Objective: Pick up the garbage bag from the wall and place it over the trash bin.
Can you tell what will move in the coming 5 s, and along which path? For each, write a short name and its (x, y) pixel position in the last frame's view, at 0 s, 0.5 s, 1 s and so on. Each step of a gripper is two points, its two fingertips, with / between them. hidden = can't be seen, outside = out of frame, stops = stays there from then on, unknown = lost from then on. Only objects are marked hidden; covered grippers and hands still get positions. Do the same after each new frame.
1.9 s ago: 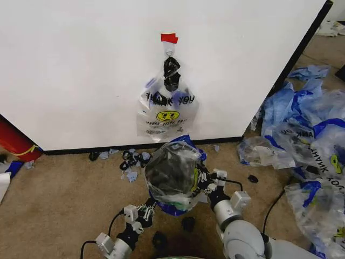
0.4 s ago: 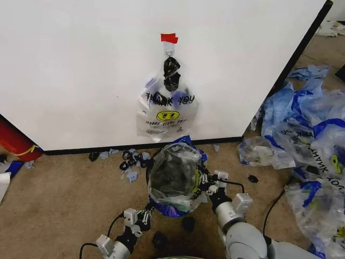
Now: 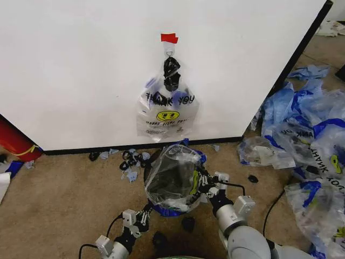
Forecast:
black round trash bin: (171, 179) (173, 179) (177, 179) (180, 180) (173, 185) (169, 188) (167, 190) (167, 192) (167, 194) stops
clear smiley garbage bag with blue edge: (175, 179) (176, 178) (179, 178) (182, 178) (176, 184) (171, 186) (170, 188) (171, 189) (170, 192) (170, 194) (168, 194)
robot's left gripper: (154, 202)/(154, 202) (153, 200)/(154, 200) (145, 197)/(156, 200) (137, 192)/(155, 196) (142, 183)/(160, 188) (143, 185)/(161, 189) (146, 186)/(159, 189) (150, 187)/(153, 187) (151, 187)/(151, 187) (147, 183)/(147, 183) (139, 177)/(139, 177)
robot's right gripper: (199, 167)/(199, 167) (200, 168)/(200, 168) (203, 168)/(202, 168) (205, 168)/(204, 168) (197, 173)/(197, 173) (194, 174)/(193, 174) (191, 175)/(191, 175) (192, 177)/(191, 177) (192, 179)/(191, 179) (192, 182)/(192, 182) (193, 182)/(192, 182)

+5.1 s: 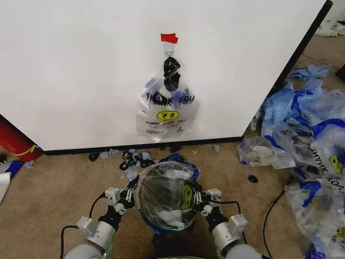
black round trash bin: (167, 196) (166, 190) (164, 189) (163, 189) (163, 190) (163, 192) (163, 193) (164, 190) (171, 177) (178, 159) (175, 151)
clear smiley garbage bag with blue edge: (167, 194) (167, 188) (166, 187) (164, 189) (164, 190) (164, 191) (164, 191) (164, 188) (171, 176) (177, 160) (171, 151)
robot's left gripper: (138, 178)/(138, 178) (136, 180)/(136, 180) (139, 184)/(139, 184) (141, 191)/(141, 191) (139, 193)/(139, 193) (138, 195)/(138, 195) (136, 196)/(136, 196) (132, 189)/(141, 190) (125, 183)/(143, 185) (132, 187)/(151, 189) (151, 195)/(164, 191)
robot's right gripper: (193, 182)/(193, 182) (194, 177)/(194, 177) (192, 176)/(192, 176) (191, 175)/(191, 175) (191, 176)/(190, 176) (189, 176)/(189, 176) (189, 176)/(189, 176) (189, 175)/(189, 175) (196, 165)/(196, 165) (206, 152)/(206, 152) (202, 146)/(201, 146)

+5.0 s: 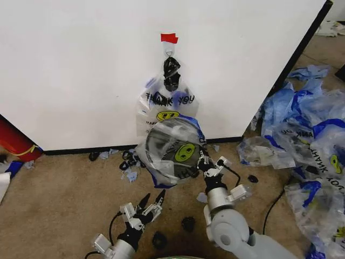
black round trash bin: (175, 151) (168, 150) (167, 151) (167, 151) (167, 153) (167, 153) (165, 153) (166, 155) (173, 155) (174, 160) (176, 164)
clear smiley garbage bag with blue edge: (171, 151) (164, 151) (164, 151) (163, 152) (164, 154) (164, 154) (163, 155) (164, 156) (171, 156) (173, 160) (175, 164)
robot's left gripper: (151, 195)/(164, 191) (151, 192)/(164, 188) (149, 192)/(162, 188) (148, 191)/(162, 187) (151, 188)/(160, 186) (154, 189)/(154, 189) (153, 191)/(153, 191) (152, 192)/(153, 192) (142, 197)/(152, 196) (114, 191)/(133, 187) (116, 169)/(132, 166)
robot's right gripper: (202, 146)/(201, 146) (197, 147)/(197, 147) (197, 148)/(196, 147) (196, 149)/(196, 148) (197, 149)/(197, 149) (196, 149)/(196, 149) (196, 150)/(196, 150) (195, 152)/(195, 152) (204, 150)/(203, 150) (207, 154)/(207, 154) (204, 160)/(204, 160)

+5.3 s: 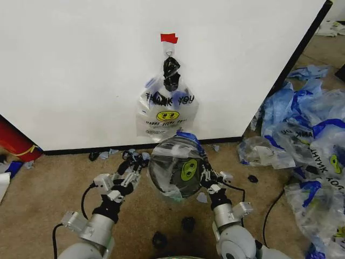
black round trash bin: (176, 167) (169, 178) (164, 187) (163, 195) (163, 200) (162, 203) stops
clear smiley garbage bag with blue edge: (176, 166) (169, 176) (164, 184) (163, 191) (163, 196) (162, 199) stops
robot's left gripper: (128, 161)/(140, 159) (153, 165)/(154, 165) (146, 159)/(146, 159) (131, 150)/(134, 150) (128, 155)/(140, 158) (129, 157)/(145, 163) (130, 160)/(144, 165) (135, 163)/(142, 165) (138, 164)/(140, 165) (138, 164)/(138, 164) (135, 155)/(140, 156)
robot's right gripper: (204, 159)/(204, 159) (192, 162)/(192, 162) (191, 170)/(191, 170) (189, 176)/(189, 176) (187, 176)/(187, 177) (185, 179)/(184, 179) (183, 181)/(183, 181) (184, 179)/(183, 179) stops

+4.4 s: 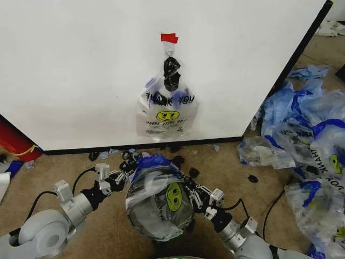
black round trash bin: (160, 203) (160, 203) (159, 203) (159, 204) (158, 203) (158, 202) (159, 199) (159, 198) (157, 200) (154, 202) (153, 205)
clear smiley garbage bag with blue edge: (160, 198) (160, 198) (159, 198) (158, 199) (158, 198) (158, 197) (158, 195) (158, 195) (156, 197) (154, 201) (152, 204)
robot's left gripper: (138, 164)/(138, 164) (134, 155)/(137, 156) (136, 159)/(147, 162) (132, 159)/(146, 163) (132, 153)/(146, 156) (133, 158)/(144, 155) (138, 157)/(145, 155) (141, 158)/(142, 158) (139, 158)/(139, 158) (132, 160)/(132, 160) (130, 163)/(130, 163)
robot's right gripper: (183, 177)/(183, 177) (183, 177)/(183, 177) (183, 175)/(182, 175) (182, 175)/(181, 175) (182, 174)/(182, 175) (181, 173)/(181, 173) (182, 171)/(182, 171) (182, 170)/(182, 170) (181, 171)/(181, 171) (180, 171)/(179, 171) (178, 172)/(178, 173)

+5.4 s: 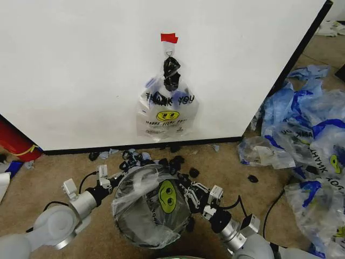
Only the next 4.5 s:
black round trash bin: (151, 207) (153, 203) (153, 206) (154, 206) (164, 191) (174, 176) (176, 168) (165, 170) (160, 174) (159, 177)
clear smiley garbage bag with blue edge: (151, 206) (153, 203) (153, 205) (153, 205) (163, 190) (173, 176) (175, 168) (164, 170) (160, 174) (159, 177)
robot's left gripper: (134, 166)/(134, 166) (133, 162)/(135, 161) (124, 161)/(134, 158) (107, 159)/(122, 155) (107, 138)/(123, 136) (142, 139)/(156, 141) (168, 159)/(174, 160) (165, 162)/(165, 162) (158, 164)/(158, 164) (156, 167)/(156, 167)
robot's right gripper: (178, 173)/(178, 173) (179, 172)/(179, 172) (179, 174)/(179, 174) (179, 175)/(179, 175) (186, 167)/(186, 167) (198, 152)/(198, 152) (200, 143)/(200, 143) (187, 147)/(187, 147) (180, 151)/(179, 151) (177, 153)/(176, 153)

